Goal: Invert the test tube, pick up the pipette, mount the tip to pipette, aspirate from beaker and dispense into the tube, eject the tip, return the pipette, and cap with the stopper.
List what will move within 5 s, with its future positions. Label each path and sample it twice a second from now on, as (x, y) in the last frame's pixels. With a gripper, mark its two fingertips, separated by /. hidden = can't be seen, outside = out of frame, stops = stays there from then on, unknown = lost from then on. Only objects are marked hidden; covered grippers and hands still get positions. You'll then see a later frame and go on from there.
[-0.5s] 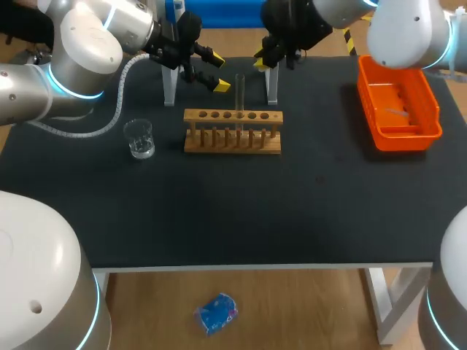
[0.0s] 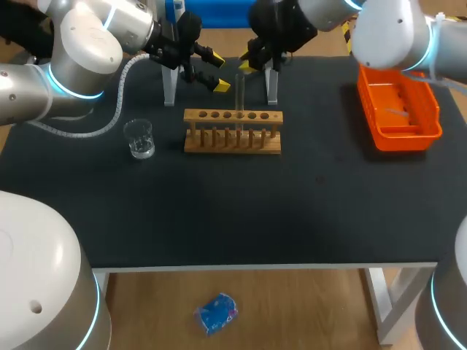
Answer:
small white stopper: (246, 72) (242, 74) (239, 76) (239, 75) (239, 78) (239, 80) (240, 81) (241, 81) stops
robot's right gripper: (241, 69)/(240, 63) (235, 72)/(234, 67) (232, 74)/(232, 68) (232, 72)/(231, 67) (232, 78)/(232, 72) (232, 80)/(232, 74) (233, 82)/(233, 76) (233, 88)/(232, 70) (233, 79)/(232, 51) (237, 64)/(237, 57) (238, 58)/(238, 58)

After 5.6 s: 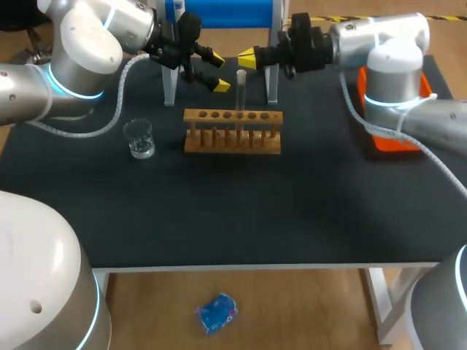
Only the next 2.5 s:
robot's right gripper: (236, 60)/(236, 60) (232, 62)/(232, 62) (231, 66)/(231, 66) (231, 69)/(231, 69) (231, 67)/(231, 67) (233, 56)/(233, 56)

